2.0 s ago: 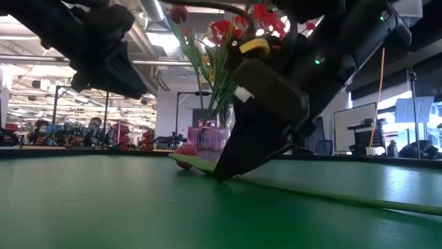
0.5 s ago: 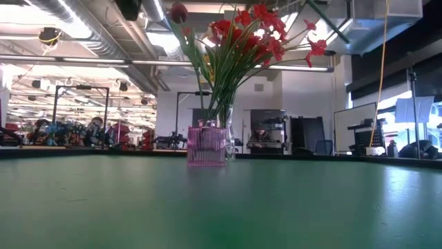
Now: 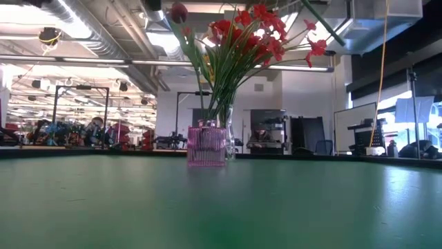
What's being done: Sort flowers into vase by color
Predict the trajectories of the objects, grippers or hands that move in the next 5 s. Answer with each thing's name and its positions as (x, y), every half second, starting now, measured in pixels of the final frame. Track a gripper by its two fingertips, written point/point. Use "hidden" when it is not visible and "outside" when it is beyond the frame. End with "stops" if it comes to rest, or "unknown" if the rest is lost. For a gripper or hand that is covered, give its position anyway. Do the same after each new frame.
red tulip with green stem: (323, 21) (314, 30) (315, 34) hidden hidden hidden hidden (224, 31) (215, 48) (204, 55) (175, 61)
red tulip with green stem: (191, 54) (191, 54) (191, 54) (191, 54) (191, 54) (190, 54) (189, 55) (190, 55) (196, 54) (198, 55) (172, 65)
robot's left gripper: outside outside outside outside outside outside (186, 10)/(186, 10) (193, 26)/(193, 26) (202, 51)/(203, 51) (196, 43)/(202, 36) outside

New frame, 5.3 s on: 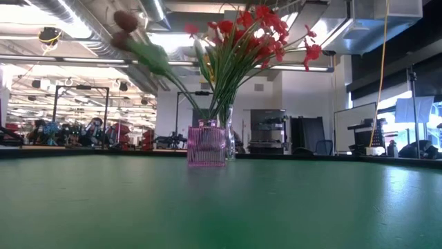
robot's left gripper: outside outside outside (111, 0)/(111, 0) (107, 37)/(107, 37) (108, 48)/(108, 48) stops
robot's right gripper: outside outside outside (354, 13)/(354, 13) (351, 48)/(351, 48) (349, 61)/(349, 61) stops

